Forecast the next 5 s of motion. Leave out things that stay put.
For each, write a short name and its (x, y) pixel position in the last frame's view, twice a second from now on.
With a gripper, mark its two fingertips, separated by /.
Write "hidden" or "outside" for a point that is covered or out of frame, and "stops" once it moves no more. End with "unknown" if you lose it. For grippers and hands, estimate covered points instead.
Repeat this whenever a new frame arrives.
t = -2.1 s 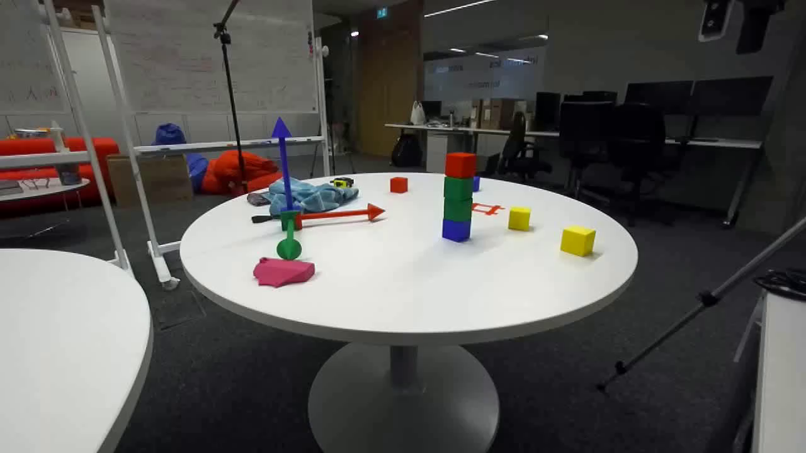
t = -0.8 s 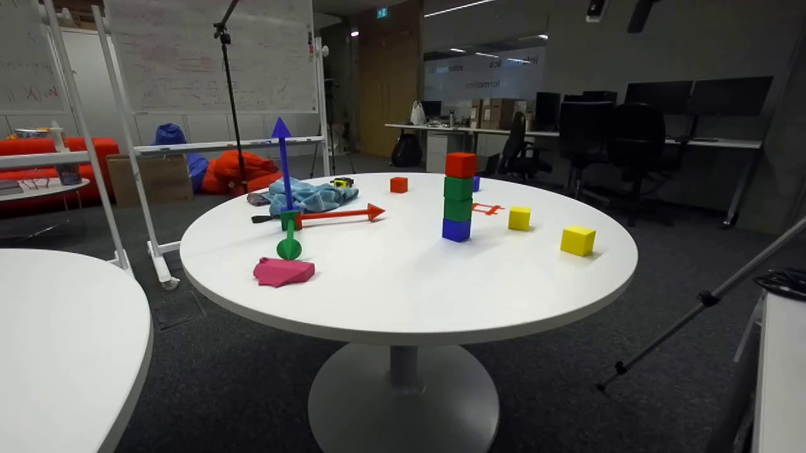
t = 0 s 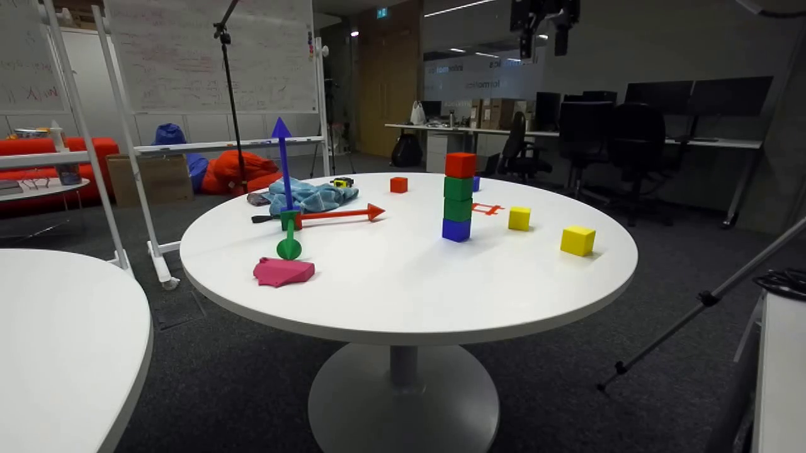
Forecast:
gripper: (559, 56)/(528, 63) (527, 69)/(508, 76) (507, 101)/(492, 99) (491, 119)/(474, 113) (489, 118)/(472, 112) (481, 115)/(457, 109) (485, 126)/(457, 122) (494, 150)/(468, 153) (489, 150)/(466, 156) (476, 141)/(455, 145) (473, 146)/(452, 146)

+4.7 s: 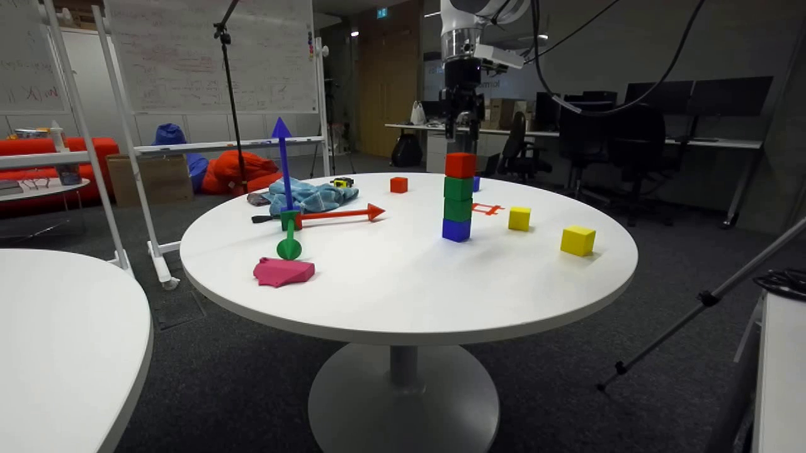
red cube: (461, 165) (461, 165) (461, 166) (460, 166) (458, 167) (457, 166) (459, 165) (466, 165) (477, 165) (487, 166) (497, 173)
gripper: (473, 141)/(452, 143) (473, 149)/(452, 150) (473, 156)/(451, 156) (473, 161)/(452, 162) (469, 166)/(455, 167) (468, 165)/(456, 166) (472, 166)/(459, 165) (476, 167)/(462, 164) (473, 152)/(460, 150) (498, 158)/(484, 155) (515, 176)/(500, 174)

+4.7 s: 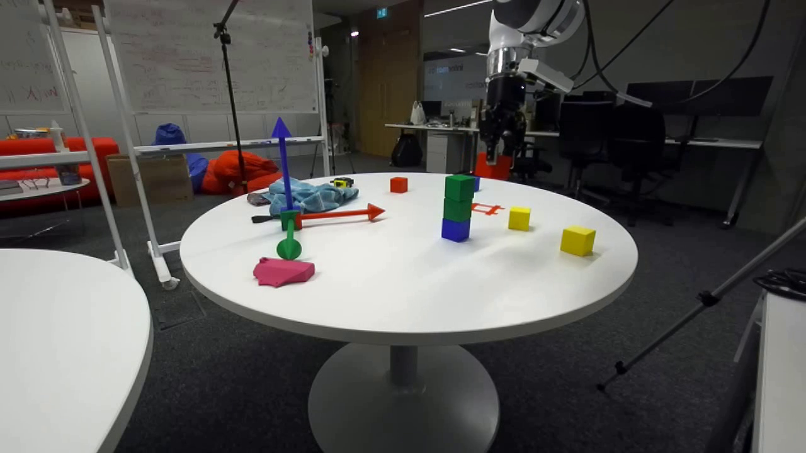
red cube: (492, 166) (501, 179) (509, 191) (516, 203) (513, 214) (509, 224) (508, 231) stops
gripper: (507, 169)/(492, 166) (519, 181)/(504, 180) (526, 197)/(510, 195) (530, 204)/(514, 203) (523, 213)/(507, 212) (520, 214)/(500, 213) (518, 204)/(491, 202) (510, 166)/(483, 164) (507, 122)/(481, 121) (485, 117)/(462, 119) (475, 127)/(454, 129)

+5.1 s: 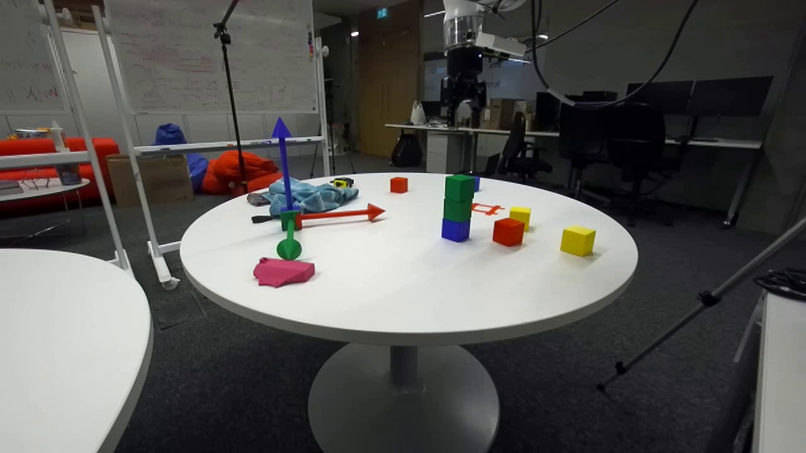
green cube: (458, 187) (458, 187) (458, 187) (458, 187) (458, 187) (458, 188) (458, 186) (458, 178) (475, 162) (493, 181) (493, 198)
gripper: (474, 129)/(453, 131) (467, 144)/(445, 145) (467, 162)/(444, 160) (470, 173)/(447, 171) (470, 177)/(447, 175) (469, 187)/(446, 186) (466, 195)/(451, 195) (466, 186)/(452, 186) (481, 170)/(466, 169) (500, 189)/(484, 188) (508, 207)/(492, 206)

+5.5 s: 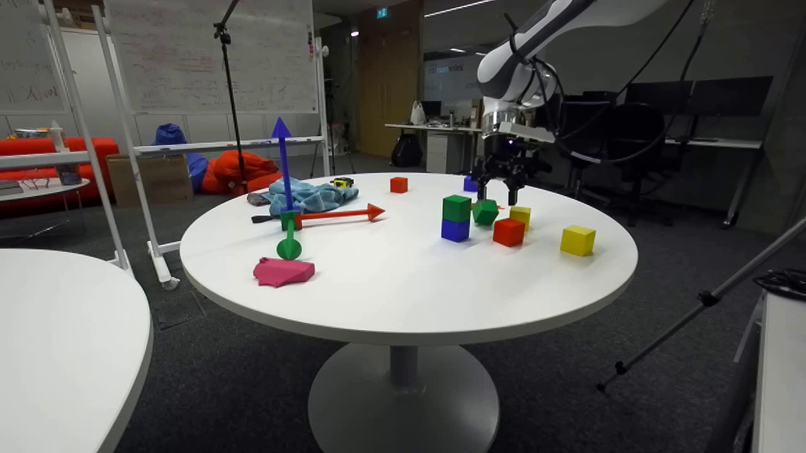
gripper: (511, 206)/(484, 204) (495, 186)/(468, 183) (489, 160)/(465, 160) (487, 153)/(467, 159) (470, 149)/(450, 152) (465, 168)/(442, 166) (470, 179)/(446, 176) (465, 179)/(441, 177) (465, 180)/(441, 177) (467, 181)/(443, 179) (472, 189)/(449, 192)

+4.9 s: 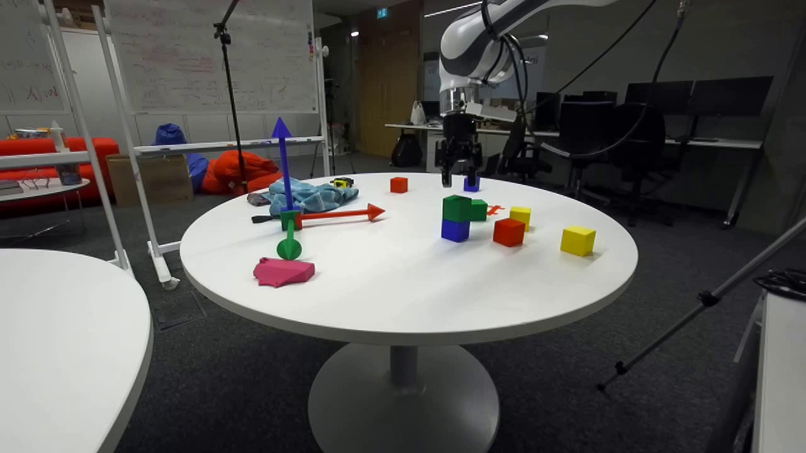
green cube: (457, 209) (457, 209) (457, 209) (457, 209) (457, 209) (457, 209) (462, 203) (471, 199) (479, 192) (487, 188) (497, 196)
gripper: (471, 186)/(448, 188) (472, 193)/(451, 198) (470, 193)/(450, 200) (465, 195)/(445, 202) (468, 204)/(448, 211) (465, 213)/(454, 218) (469, 209)/(457, 213) (480, 204)/(468, 207) (486, 198)/(473, 198) (494, 196)/(480, 195) (507, 206)/(491, 204)

